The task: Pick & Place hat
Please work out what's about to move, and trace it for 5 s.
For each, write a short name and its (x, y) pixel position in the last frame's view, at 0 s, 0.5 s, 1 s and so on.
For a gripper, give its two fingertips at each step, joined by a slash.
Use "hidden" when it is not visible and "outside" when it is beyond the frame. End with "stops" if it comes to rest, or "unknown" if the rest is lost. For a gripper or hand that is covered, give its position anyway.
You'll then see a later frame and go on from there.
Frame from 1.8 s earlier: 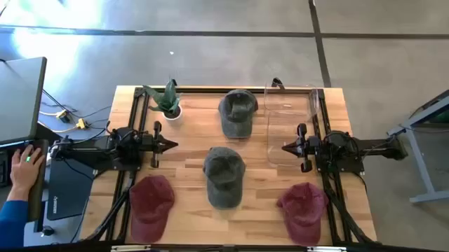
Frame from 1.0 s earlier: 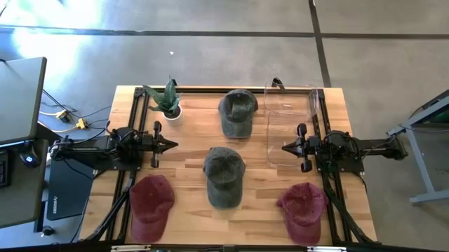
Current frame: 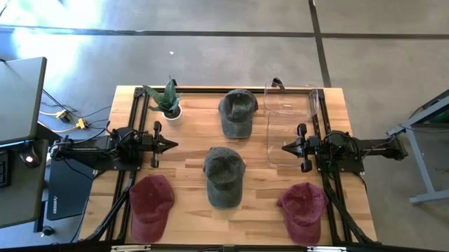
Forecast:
maroon baseball cap: (303, 213) (303, 213) (303, 213) (303, 213) (303, 213) (303, 213) (303, 213) (302, 213) (297, 217) (285, 210) (268, 194)
robot's right gripper: (282, 148)/(282, 148) (282, 148)/(282, 148) (282, 148)/(282, 148) (292, 147)/(292, 147) (280, 163)/(280, 162) (296, 193)/(296, 186) (310, 201)/(310, 190) (302, 198)/(301, 190) (301, 204)/(301, 203) (280, 176)/(280, 175) (286, 213)/(286, 212)

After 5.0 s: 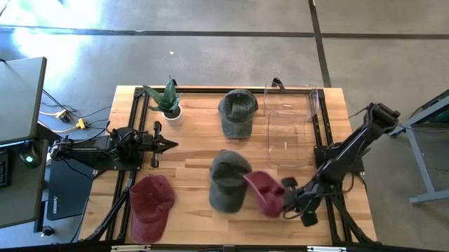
maroon baseball cap: (268, 194) (273, 200) (274, 201) (274, 200) (268, 199) stops
robot's right gripper: (286, 213)/(286, 212) (296, 218)/(294, 214) (290, 216)/(287, 206) (280, 208)/(280, 207) (265, 200)/(265, 199) (283, 207)/(283, 206) (273, 202)/(273, 201) (273, 203)/(270, 196) (267, 193)/(266, 191) (262, 183)/(262, 181) (265, 196)/(263, 188)

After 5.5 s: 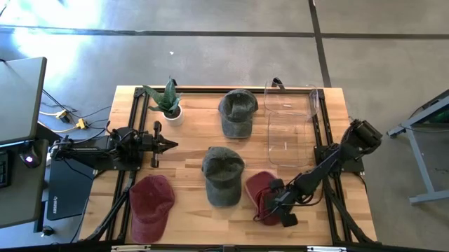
maroon baseball cap: (269, 197) (269, 197) (269, 197) (265, 193) (269, 186) (278, 131) (293, 88) (302, 88) (305, 97) (302, 100) (302, 100)
robot's right gripper: (275, 210)/(274, 208) (283, 221)/(278, 215) (286, 225)/(279, 218) (277, 214)/(277, 213) (277, 194)/(277, 193) (292, 118)/(292, 118) (307, 72)/(308, 72) (306, 77)/(306, 77) (306, 83)/(306, 83) (307, 87)/(312, 85) (295, 97)/(299, 94)

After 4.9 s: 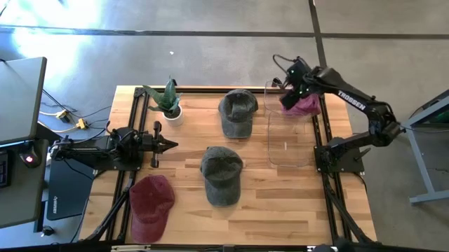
robot's left gripper: (178, 145)/(178, 145) (178, 145)/(178, 145) (178, 145)/(178, 145) (178, 145)/(178, 145) (178, 145)/(178, 145) (178, 144)/(178, 144) (170, 140)/(170, 140) (196, 143)/(196, 143) (226, 159)/(225, 162) (223, 148)/(219, 159) (212, 157)/(211, 161)
robot's right gripper: (291, 98)/(296, 94) (305, 90)/(306, 89) (268, 124)/(268, 123) (262, 155)/(263, 155) (262, 168)/(262, 168) (263, 166)/(263, 166) (259, 167)/(259, 166) (262, 139)/(262, 138) (268, 128)/(268, 128) stops

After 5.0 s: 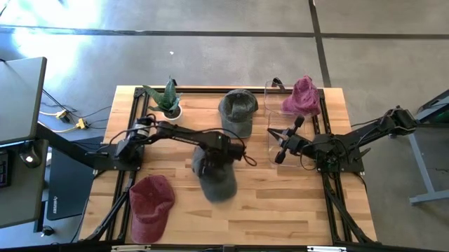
dark grey baseball cap: (215, 172) (216, 173) (217, 174) (217, 175) (214, 174) (200, 176) (218, 185) (222, 194) (212, 194) (209, 188) (210, 188)
robot's left gripper: (212, 157)/(211, 161) (210, 129)/(210, 129) (220, 175)/(220, 176) (218, 187)/(215, 195) (207, 179)/(207, 186) (198, 172)/(198, 173) (236, 178)/(236, 178) (208, 200)/(208, 200) (207, 204)/(207, 204) (193, 180)/(193, 180) (229, 186)/(229, 186)

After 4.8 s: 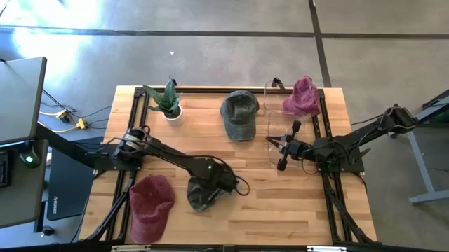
dark grey baseball cap: (209, 188) (210, 188) (205, 177) (203, 164) (215, 172) (218, 178) (208, 183) (206, 185) (210, 185) (215, 184) (223, 185)
robot's left gripper: (209, 183)/(209, 183) (225, 175)/(225, 175) (201, 176)/(201, 176) (185, 155)/(185, 155) (198, 190)/(198, 190) (223, 184)/(223, 184) (196, 187)/(196, 187) (185, 178)/(185, 178) (187, 178)/(187, 178) (197, 183)/(197, 183) (221, 193)/(221, 193)
robot's right gripper: (265, 138)/(266, 137) (265, 138)/(266, 138) (265, 139)/(265, 139) (265, 139)/(265, 139) (265, 139)/(265, 139) (265, 140)/(265, 140) (263, 149)/(263, 148) (238, 181)/(238, 180) (224, 213)/(217, 209) (230, 189)/(229, 188) (242, 193)/(242, 192)

